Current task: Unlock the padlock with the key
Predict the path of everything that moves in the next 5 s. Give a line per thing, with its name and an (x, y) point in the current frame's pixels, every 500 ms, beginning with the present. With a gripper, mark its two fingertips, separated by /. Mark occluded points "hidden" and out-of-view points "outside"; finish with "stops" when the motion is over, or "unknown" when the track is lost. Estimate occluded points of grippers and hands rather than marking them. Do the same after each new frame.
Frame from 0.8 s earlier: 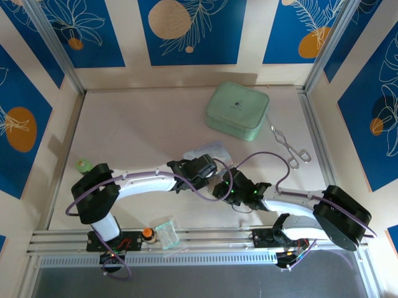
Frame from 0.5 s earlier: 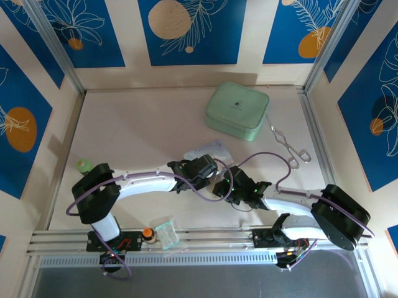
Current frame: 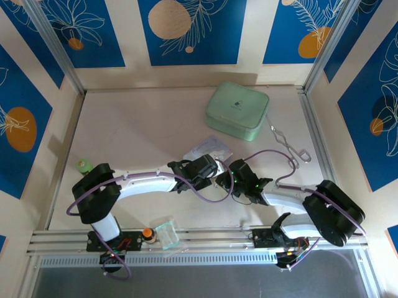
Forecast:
light blue tin box: (208, 156) (208, 156) (205, 153) (203, 151) (196, 147) (190, 144) (187, 142) stops
brass padlock with key: (215, 181) (222, 176) (224, 175) (225, 175) (230, 177) (235, 179) stops
robot's left gripper: (199, 167)/(205, 180) (200, 168)/(206, 180) (198, 165)/(206, 177) (187, 156)/(200, 169) (175, 148)/(190, 161) (163, 144)/(180, 156) (151, 146)/(172, 156) (130, 147)/(154, 151) (113, 145)/(136, 147) (108, 143)/(130, 142) (113, 142)/(134, 142)
robot's right gripper: (219, 179)/(222, 182) (224, 171)/(227, 174) (226, 174)/(230, 177) (226, 178)/(232, 179) (234, 181)/(241, 182) (237, 183)/(245, 183) (233, 182)/(249, 180) (234, 150)/(255, 152) (258, 141)/(279, 145) (257, 137)/(278, 139) (255, 138)/(276, 140)

